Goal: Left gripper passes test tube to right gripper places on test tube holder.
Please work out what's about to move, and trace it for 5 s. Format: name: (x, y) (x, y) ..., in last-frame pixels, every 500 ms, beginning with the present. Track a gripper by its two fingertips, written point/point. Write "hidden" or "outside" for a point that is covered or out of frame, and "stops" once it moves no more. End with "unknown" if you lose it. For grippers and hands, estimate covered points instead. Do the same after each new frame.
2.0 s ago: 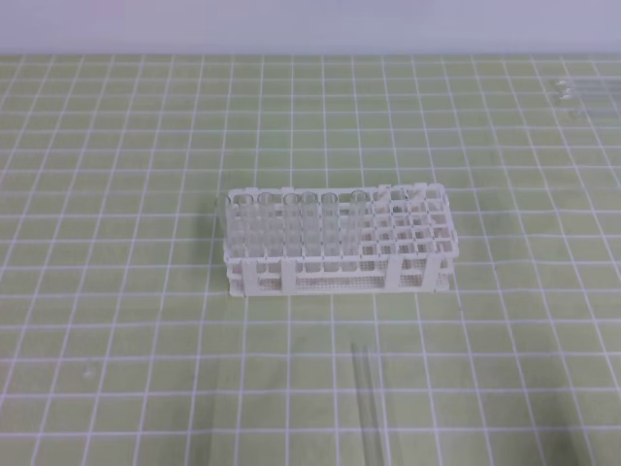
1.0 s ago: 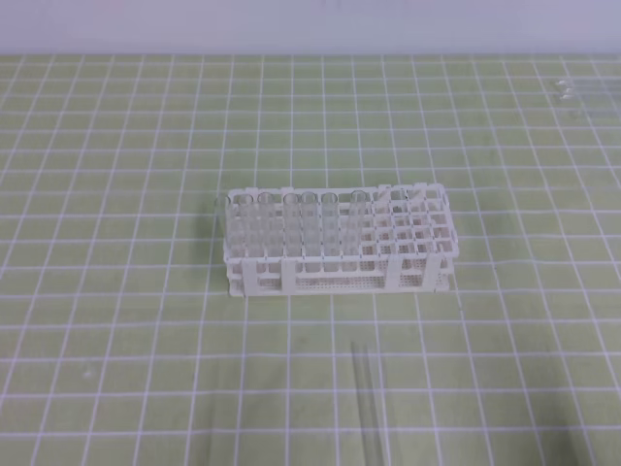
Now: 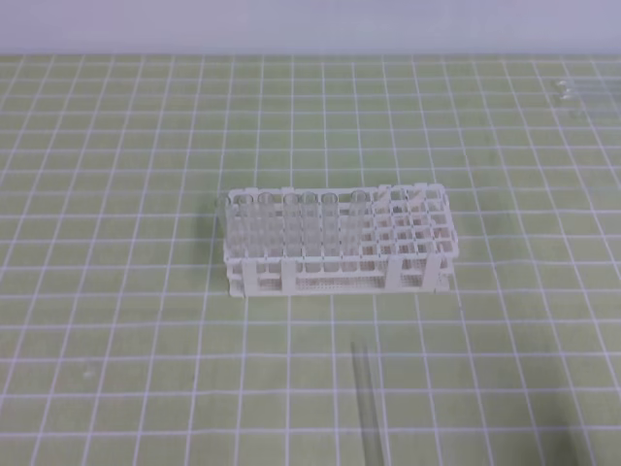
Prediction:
clear glass test tube: (368, 413) (368, 413) (368, 413) (368, 413) (368, 413) (368, 413) (368, 413) hidden (377, 367) (405, 313) (347, 381)
left gripper: outside outside (272, 406)/(290, 411) (343, 462)/(354, 464) (355, 443)/(395, 455) (346, 459)/(404, 463) (349, 464)/(391, 464) (349, 457)/(373, 460) (346, 418)/(369, 429) (364, 357)/(386, 374) (303, 419)/(320, 443)

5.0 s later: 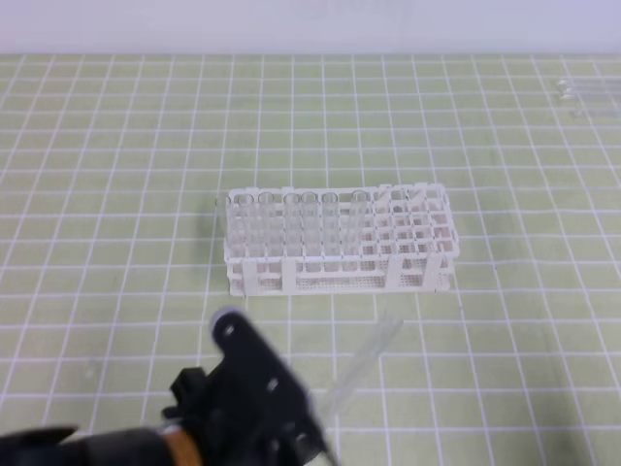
clear glass test tube: (347, 381) (326, 400) (325, 402) (340, 412) (386, 436) (412, 445) (431, 446) (460, 452) (503, 464) (530, 461) (543, 445)
left gripper: (303, 419)/(320, 443) (282, 422)/(299, 448) (277, 415)/(290, 441) (289, 420)/(300, 444) (335, 443)/(342, 460) (366, 453)/(372, 464) (387, 455)/(393, 464) (415, 461)/(421, 464) (461, 464)/(468, 464) (493, 464)/(499, 464) (511, 458)/(517, 464)
right gripper: outside outside outside outside outside outside outside (586, 398)/(612, 340) (558, 413)/(586, 343) (546, 434)/(576, 362) (545, 435)/(576, 363)

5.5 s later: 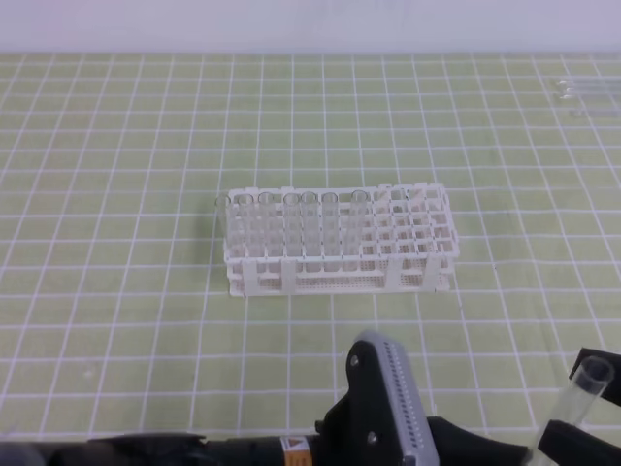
clear glass test tube: (557, 429) (562, 423) (562, 423) (564, 422) (568, 417) (570, 416) (571, 413) (575, 400) (593, 375) (607, 357) (607, 357)
left gripper: (528, 451)/(536, 464) (531, 450)/(539, 464) (532, 450)/(540, 464) (534, 450)/(542, 464) (536, 450)/(544, 464) (539, 450)/(545, 464) (539, 448)/(545, 464) (536, 438)/(545, 464) (428, 344)/(447, 373) (274, 344)/(282, 357) (224, 394)/(232, 409)
right gripper: (543, 436)/(576, 364) (550, 414)/(587, 347) (558, 400)/(582, 356) (559, 398)/(582, 357) (563, 390)/(583, 360) (565, 388)/(584, 358) (566, 385)/(586, 355) (573, 369)/(594, 340) (598, 331)/(618, 306) (614, 313)/(619, 287) (614, 313)/(619, 287)

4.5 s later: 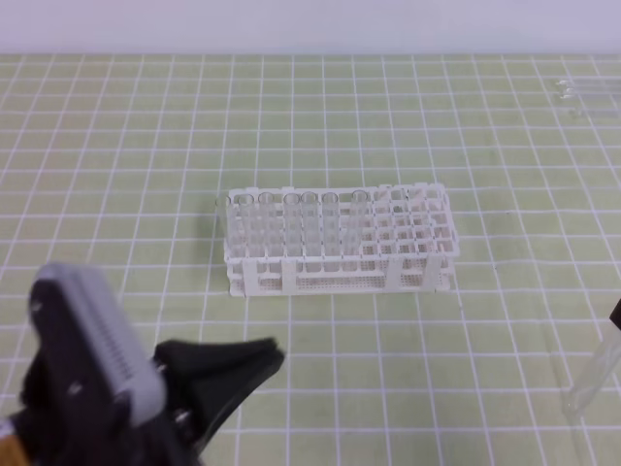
clear glass test tube: (607, 357) (607, 357) (607, 357) (607, 357) (606, 349) hidden hidden hidden (596, 198) (509, 149) (393, 153)
left gripper: (274, 344)/(282, 357) (224, 394)/(232, 409) (213, 417)/(220, 430) stops
right gripper: (614, 313)/(619, 287) (614, 313)/(619, 287) (614, 313)/(619, 287) (614, 313)/(619, 287) (619, 305)/(619, 281) outside outside outside (607, 134)/(619, 124) (525, 87)/(556, 78) (382, 116)/(403, 104)

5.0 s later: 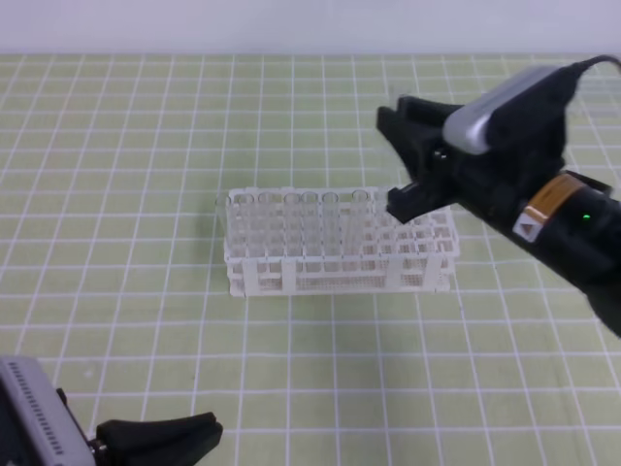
clear glass test tube: (393, 153) (370, 189) (369, 193) (371, 195) (373, 203) (375, 213) (377, 227) (378, 235) stops
right gripper: (382, 116)/(403, 104) (356, 154)/(375, 144) (355, 158)/(374, 148) (358, 160)/(376, 149) (361, 168)/(379, 158) (361, 175)/(383, 162) (355, 180)/(391, 158) (353, 169)/(400, 141) (359, 134)/(411, 104) (375, 128)/(410, 108) (490, 84)/(510, 70)

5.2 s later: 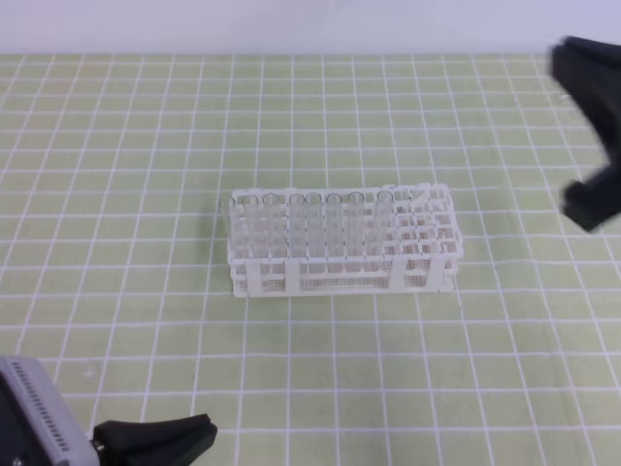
left gripper: (207, 418)/(214, 431) (72, 338)/(78, 349) (0, 329)/(2, 339) outside outside outside outside (13, 407)/(21, 419) stops

